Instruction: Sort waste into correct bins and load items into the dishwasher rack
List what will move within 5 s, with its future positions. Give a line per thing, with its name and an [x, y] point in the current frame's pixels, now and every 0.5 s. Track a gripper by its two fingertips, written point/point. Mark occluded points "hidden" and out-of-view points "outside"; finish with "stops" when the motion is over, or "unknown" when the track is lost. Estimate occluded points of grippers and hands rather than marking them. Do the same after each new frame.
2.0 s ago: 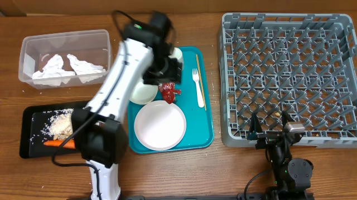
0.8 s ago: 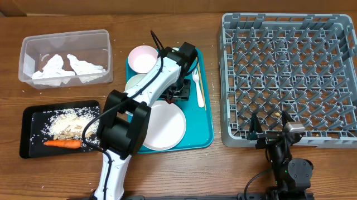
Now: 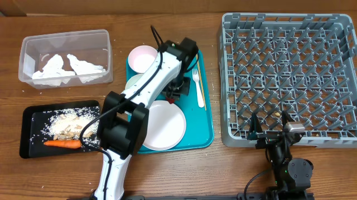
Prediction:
red wrapper: [171, 92] [142, 81] [113, 70] [85, 59] stops
robot's left gripper: [174, 97]/[174, 97] [166, 68]/[166, 68] [74, 44]/[89, 36] [62, 71]/[85, 54] [71, 58]/[98, 42] [80, 109]/[109, 93] [44, 138]/[58, 107] [41, 147]/[47, 115] [46, 148]/[51, 117] stops
robot's right gripper: [253, 113]/[282, 111] [253, 113]/[282, 111] [253, 113]/[282, 111] [253, 113]/[282, 111] [253, 113]/[282, 111] [253, 113]/[282, 111] [253, 113]/[282, 111] [253, 113]/[282, 111] [241, 122]/[266, 107] [230, 156]/[240, 126] [235, 112]/[253, 94]

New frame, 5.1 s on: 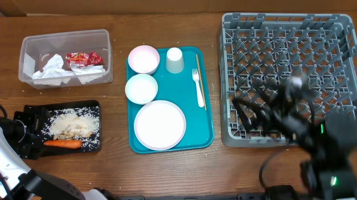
pale pink plate: [160, 126] [160, 126] [160, 126] [160, 125] [168, 120] [194, 94] [230, 66] [303, 31] [321, 27] [317, 34] [309, 39]
robot's right gripper: [232, 99]/[251, 83] [175, 103]/[199, 89] [165, 119]/[185, 105] [174, 120]/[189, 112] [187, 119]/[187, 119] [196, 109]/[196, 109] [276, 58]/[276, 58] [348, 34]/[348, 35] [354, 31]/[355, 31] [347, 39]/[347, 39] [340, 43]/[344, 43]

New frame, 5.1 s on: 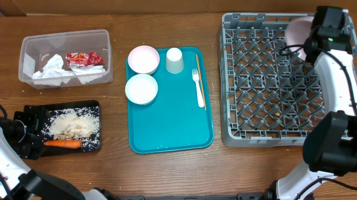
pale pink plate: [307, 40] [307, 47] stops
white plastic fork: [198, 88] [198, 88] [198, 88] [198, 88] [198, 88] [198, 88] [187, 89] [187, 91] [194, 92] [196, 88] [219, 58]
wooden chopstick: [201, 82] [201, 82] [201, 82] [201, 82] [201, 82] [201, 82] [192, 84] [191, 85] [197, 87] [201, 87] [201, 87]
robot's right gripper: [335, 45]/[338, 46] [310, 58]/[342, 63] [259, 34]/[285, 41] [185, 81]/[209, 79] [175, 94]/[200, 93] [182, 90]/[204, 90] [183, 95]/[195, 94] [188, 100]/[194, 100] [195, 101]/[199, 101] [196, 99]/[197, 99] [215, 65]/[215, 65]

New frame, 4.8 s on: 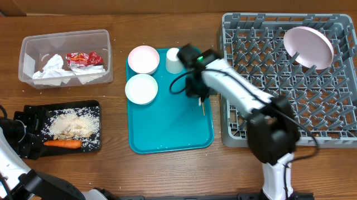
white plastic fork: [199, 85] [249, 17] [237, 41] [232, 56] [227, 61] stops
wooden chopstick: [201, 87] [201, 87] [201, 87] [201, 87] [201, 87] [201, 87] [201, 87] [201, 87] [198, 87] [198, 93] [210, 67]
robot's right gripper: [201, 94]/[201, 94] [246, 42]/[246, 42] [235, 53]/[239, 53] [231, 59]/[247, 60] [191, 62]/[208, 60] [189, 83]/[204, 82] [189, 87]/[203, 86] [190, 91]/[204, 91] [194, 93]/[200, 93] [199, 98]/[200, 98] [202, 78]/[202, 78]

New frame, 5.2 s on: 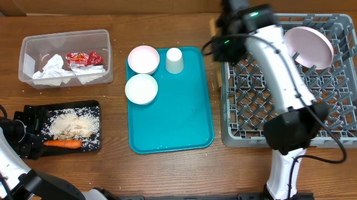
wooden chopstick: [216, 53] [249, 44] [237, 65] [234, 69] stops
white bowl: [142, 89] [142, 89] [142, 89] [142, 89] [142, 89] [146, 93] [157, 101] [166, 106] [167, 106] [170, 106] [208, 91]
robot's right gripper: [219, 59]/[219, 59] [247, 52]/[249, 52] [240, 61]/[248, 62] [231, 62]/[240, 64] [168, 62]/[181, 63] [153, 97]/[164, 97] [181, 108]/[191, 107] [147, 98]/[158, 95] [147, 112]/[157, 108] [159, 114]/[159, 114] [189, 83]/[189, 83]

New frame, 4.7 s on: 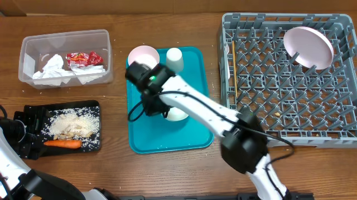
white bowl: [173, 106] [231, 81] [259, 73] [267, 75] [269, 77] [272, 81] [281, 102] stops
robot's right gripper: [160, 109]/[160, 109] [219, 70]/[219, 70] [272, 59]/[272, 59] [270, 69]/[270, 69] [272, 71]/[272, 71] [277, 75]/[277, 77] [308, 75]/[310, 81] [265, 57]/[279, 66] [155, 62]/[175, 64] [144, 61]/[160, 66] [157, 71]/[162, 73]

